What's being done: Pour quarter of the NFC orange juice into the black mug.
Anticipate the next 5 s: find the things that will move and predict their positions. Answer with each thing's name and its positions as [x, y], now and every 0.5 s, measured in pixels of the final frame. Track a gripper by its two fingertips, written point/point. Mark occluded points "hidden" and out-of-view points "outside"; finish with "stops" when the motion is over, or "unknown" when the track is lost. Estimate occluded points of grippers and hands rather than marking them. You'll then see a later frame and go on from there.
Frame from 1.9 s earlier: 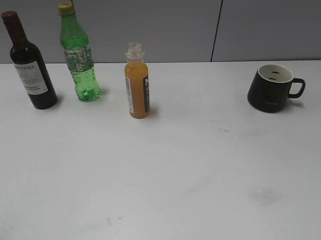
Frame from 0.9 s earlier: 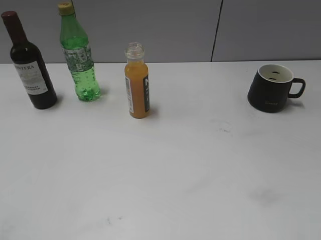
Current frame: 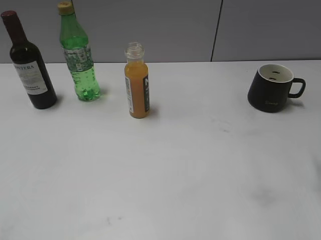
black mug: [273, 88] [273, 88] [273, 88] [273, 88] [273, 88] [273, 88] [273, 88] [274, 90] [274, 93] [273, 81] [240, 90]
robot's right gripper: outside [315, 99]/outside [318, 94]/outside [312, 92]/outside [307, 88]/outside [303, 87]/outside [303, 86]/[320, 86] [307, 85]/[309, 85] [308, 86]/[309, 86] [307, 69]/[308, 69] [269, 71]/[270, 71]

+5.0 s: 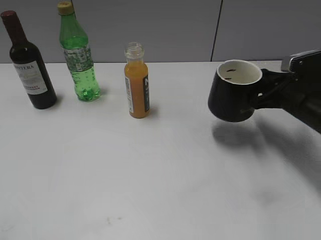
black mug: [237, 91] [209, 111] [182, 132] [159, 150] [158, 155] [156, 156] stops
robot's right gripper: [264, 72]/[265, 72] [207, 94]/[208, 94] [184, 114]/[185, 113] [178, 115]/[179, 115] [177, 121]/[178, 120] [176, 123]/[177, 122] [172, 131]/[184, 123] [173, 131]/[193, 121] [176, 135]/[196, 124] [192, 147]/[213, 136] [205, 149]/[228, 137]

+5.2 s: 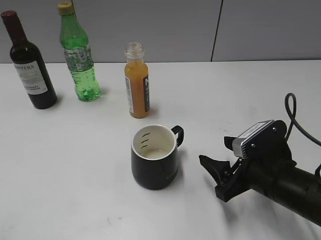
robot's right gripper: [208, 151]/[230, 139] [211, 104]/[237, 91] [220, 67]/[248, 53] [295, 139]/outside outside outside stops

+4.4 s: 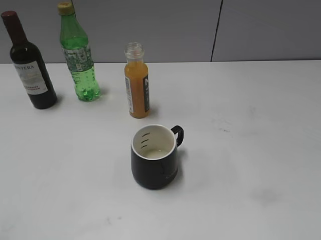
robot's left gripper: outside outside outside [57, 58]/[87, 68] [105, 80]/[126, 92] [123, 86]/[142, 98] [128, 87]/[147, 98] [132, 83]/[151, 96] [144, 82]/[162, 94] [147, 80]/[160, 89] [148, 80]/[162, 89]

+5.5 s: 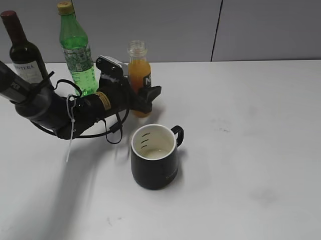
NFC orange juice bottle: [140, 80] [124, 68] [95, 74] [84, 81] [83, 81] [90, 87] [91, 94] [91, 103] [92, 108] [100, 106] [106, 108]
robot's left gripper: [147, 81]/[160, 90] [135, 66]/[150, 75] [100, 73]/[117, 85] [92, 83]/[110, 97] [90, 81]/[109, 93] [91, 88]/[109, 101] [90, 93]/[108, 107] [92, 102]/[109, 117] [95, 102]/[111, 118] [100, 94]/[114, 112] [103, 92]/[114, 113]

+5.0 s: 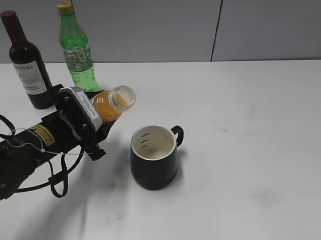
NFC orange juice bottle: [105, 107] [110, 109] [113, 112] [117, 115] [120, 117] [121, 119] [121, 119] [121, 119] [120, 118] [119, 118] [118, 116]
robot's left gripper: [103, 93]/[114, 114] [105, 88]/[115, 109] [114, 95]/[122, 116] [115, 95]/[121, 116] [114, 94]/[119, 115] [115, 94]/[118, 114] [116, 93]/[118, 113] [115, 92]/[117, 112] [114, 92]/[115, 111] [113, 91]/[114, 111] [110, 90]/[112, 110]

